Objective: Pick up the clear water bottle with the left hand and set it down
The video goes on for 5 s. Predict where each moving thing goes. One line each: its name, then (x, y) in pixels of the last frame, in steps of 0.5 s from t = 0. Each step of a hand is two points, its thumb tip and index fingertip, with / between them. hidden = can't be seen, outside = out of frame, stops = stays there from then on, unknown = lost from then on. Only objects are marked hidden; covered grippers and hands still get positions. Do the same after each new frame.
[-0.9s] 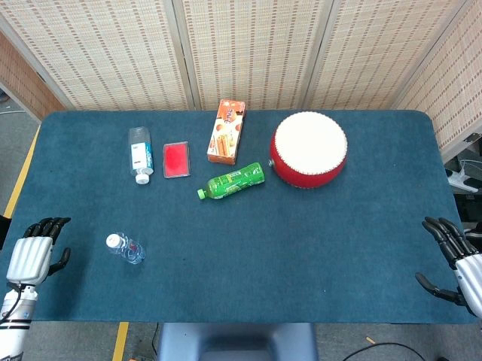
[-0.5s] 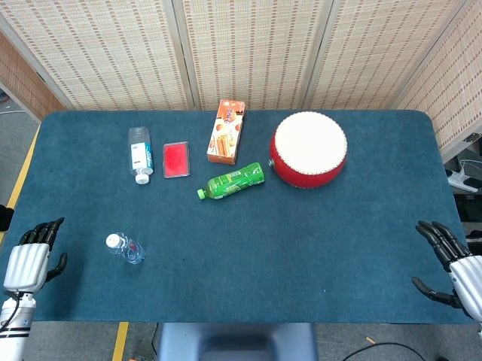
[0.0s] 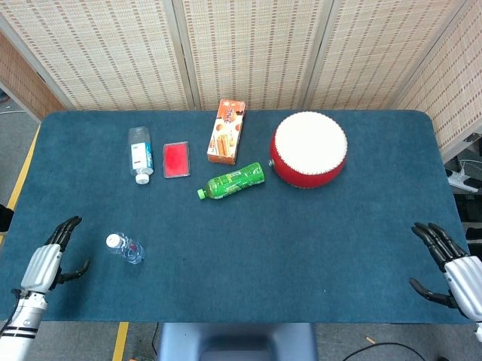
clear water bottle with red label: (127, 249) (127, 249) (125, 248) (122, 248) (113, 250) (110, 241) (118, 236) (106, 234) (117, 238) (122, 235) (105, 223)
left robot hand: (89, 260)/(81, 218) (120, 262)/(115, 221) (122, 248)/(123, 224) (121, 240)/(126, 227) (114, 235)/(120, 228) (113, 221)/(119, 216) (114, 214)/(119, 211) (112, 214)/(117, 210) (115, 215)/(121, 215) (111, 212)/(119, 214) (102, 206)/(107, 202)
right robot hand: (410, 280)/(412, 228) (409, 278)/(410, 226) (407, 276)/(406, 225) (405, 276)/(404, 224) (404, 276)/(402, 224) (404, 277)/(400, 225) (402, 278)/(398, 227) stops

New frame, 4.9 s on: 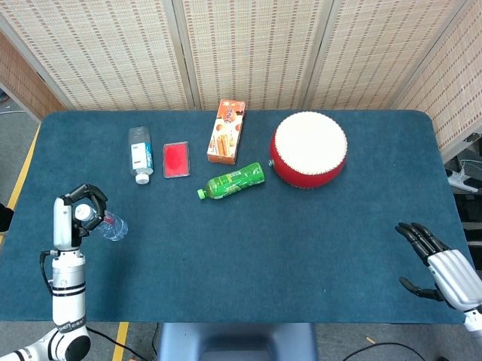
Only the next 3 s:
clear water bottle with red label: (105, 223) (108, 224) (110, 229) (114, 232) (118, 236) (117, 240) (114, 241)
left robot hand: (101, 206)/(106, 202) (105, 207)/(110, 202) (109, 209)/(114, 205) (116, 214)/(119, 209) (125, 215)/(117, 193) (128, 216)/(111, 177) (119, 219)/(107, 177)

